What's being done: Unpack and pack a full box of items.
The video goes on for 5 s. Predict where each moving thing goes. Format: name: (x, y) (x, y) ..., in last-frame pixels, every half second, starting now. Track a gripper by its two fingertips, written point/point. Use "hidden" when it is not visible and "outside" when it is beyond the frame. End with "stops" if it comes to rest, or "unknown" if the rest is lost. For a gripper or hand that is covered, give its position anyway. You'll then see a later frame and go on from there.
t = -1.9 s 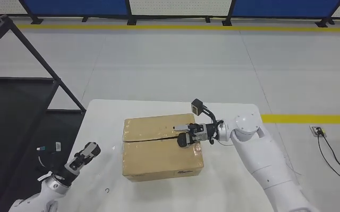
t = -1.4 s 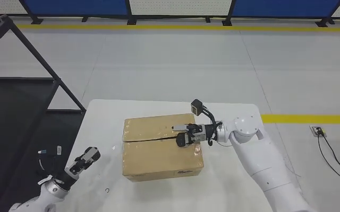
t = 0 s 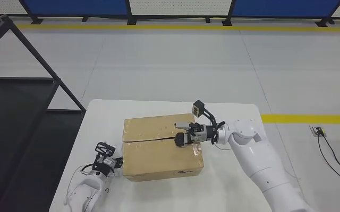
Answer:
clear tape strip: (150, 138) (149, 138) (149, 138) (139, 138) (135, 138) (135, 136) (125, 133) (86, 122) (88, 117) (114, 124) (140, 130)
robot's left gripper: (103, 143)/(130, 154) (98, 139)/(126, 146) (80, 136)/(110, 134) (70, 137)/(102, 133) (62, 134)/(95, 128) (63, 132)/(96, 127) (61, 128)/(95, 123) (60, 124)/(96, 120) (67, 119)/(104, 119) (103, 114)/(139, 123) (122, 116)/(157, 129)
robot's right gripper: (176, 124)/(176, 141) (175, 123)/(176, 140) (177, 116)/(175, 135) (177, 112)/(175, 132) (176, 110)/(175, 131) (184, 114)/(177, 134) (182, 113)/(178, 133) (179, 112)/(177, 132) (180, 114)/(178, 133) (180, 115)/(177, 134) (181, 117)/(178, 135)

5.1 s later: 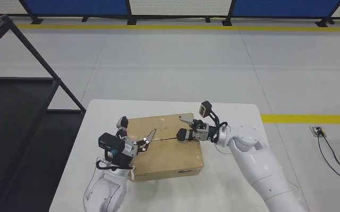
clear tape strip: (145, 131) (150, 133) (150, 134) (149, 133) (149, 133) (149, 132) (149, 132) (150, 132) (152, 135) (153, 137) (154, 138)
robot's left gripper: (121, 116)/(157, 131) (60, 127)/(94, 129) (85, 133)/(111, 138) (90, 131)/(117, 137) (91, 131)/(118, 136) (92, 124)/(122, 131) (99, 122)/(128, 131) (112, 117)/(139, 129) (125, 114)/(151, 130) (133, 113)/(158, 133) (138, 117)/(163, 139)
robot's right gripper: (181, 116)/(178, 135) (179, 111)/(179, 131) (172, 109)/(174, 129) (174, 115)/(172, 134) (174, 122)/(173, 140) (174, 120)/(174, 138) (176, 123)/(174, 140) (177, 121)/(176, 140) (178, 120)/(177, 140) (179, 119)/(178, 139) (182, 115)/(180, 136)

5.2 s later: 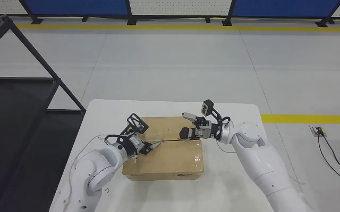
clear tape strip: (154, 138) (154, 137) (154, 137) (154, 137) (153, 136) (152, 137) (151, 137) (150, 136) (146, 135) (142, 134) (137, 133)
robot's left gripper: (138, 122)/(161, 145) (108, 115)/(136, 126) (104, 129)/(131, 140) (100, 131)/(127, 140) (99, 133)/(126, 146) (100, 136)/(126, 154) (101, 138)/(126, 158) (101, 138)/(127, 158) (95, 135)/(122, 152) (97, 136)/(123, 153) (97, 138)/(122, 154)
robot's right gripper: (184, 113)/(181, 134) (185, 112)/(182, 133) (183, 112)/(181, 134) (182, 113)/(181, 135) (178, 115)/(180, 137) (174, 116)/(181, 139) (169, 118)/(175, 137) (168, 124)/(171, 131) (167, 126)/(167, 126) (159, 123)/(159, 124) (149, 122)/(149, 122)

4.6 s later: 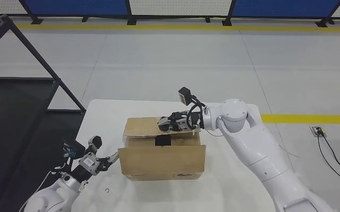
brown cardboard box: (163, 149) (163, 149) (163, 149) (163, 150) (161, 153) (157, 157) stops
clear tape strip: (141, 134) (136, 132) (133, 131) (127, 127) (122, 124) (120, 121) (118, 119) (114, 121) (129, 117) (125, 121) (126, 126)
robot's left gripper: (97, 137)/(122, 153) (97, 138)/(122, 154) (92, 138)/(116, 152) (108, 138)/(130, 153) (110, 137)/(132, 152) (110, 139)/(131, 153) (108, 142)/(129, 155) (104, 143)/(125, 155) (90, 145)/(109, 160) (88, 137)/(110, 148) (92, 134)/(114, 144)
robot's right gripper: (157, 123)/(157, 123) (147, 122)/(147, 122) (140, 123)/(140, 123) (137, 125)/(137, 125) (134, 125)/(134, 125) (132, 114)/(133, 115) (127, 109)/(127, 109) (123, 107)/(123, 107) (127, 105)/(127, 105) (127, 109)/(127, 110) (128, 117)/(128, 118)

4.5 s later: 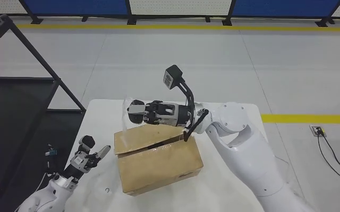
clear tape strip: (125, 121) (126, 126) (127, 131) (128, 135) (132, 134) (136, 133) (139, 133) (140, 131) (141, 130) (144, 131) (149, 130)
robot's left gripper: (88, 137)/(110, 148) (92, 134)/(114, 144) (95, 133)/(117, 143) (99, 133)/(120, 147) (110, 136)/(133, 152) (106, 138)/(129, 152) (110, 136)/(133, 152) (113, 132)/(136, 148) (110, 131)/(133, 147) (119, 131)/(142, 146) (114, 134)/(137, 148)
robot's right gripper: (127, 109)/(127, 110) (128, 117)/(128, 118) (130, 123)/(130, 123) (127, 124)/(127, 124) (132, 123)/(132, 123) (141, 121)/(141, 121) (145, 123)/(145, 123) (145, 121)/(145, 122) (148, 118)/(148, 118) (149, 117)/(149, 117) (152, 116)/(152, 116)

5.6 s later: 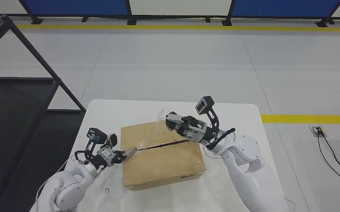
clear tape strip: (156, 130) (163, 136) (166, 138) (165, 141) (164, 143) (164, 144) (164, 144) (163, 144) (161, 144) stops
robot's left gripper: (114, 136)/(136, 149) (116, 135)/(138, 149) (117, 135)/(139, 148) (118, 135)/(140, 149) (118, 135)/(140, 148) (118, 134)/(141, 147) (119, 134)/(141, 147) (118, 133)/(141, 146) (106, 129)/(129, 140) (94, 129)/(118, 137) (93, 130)/(116, 138)
robot's right gripper: (166, 115)/(166, 116) (175, 119)/(175, 119) (182, 122)/(182, 122) (187, 127)/(187, 127) (193, 126)/(191, 133) (199, 124)/(196, 137) (207, 119)/(203, 145) (217, 111)/(207, 135) (187, 117)/(187, 129) (180, 136)/(180, 136) (174, 139)/(174, 139)

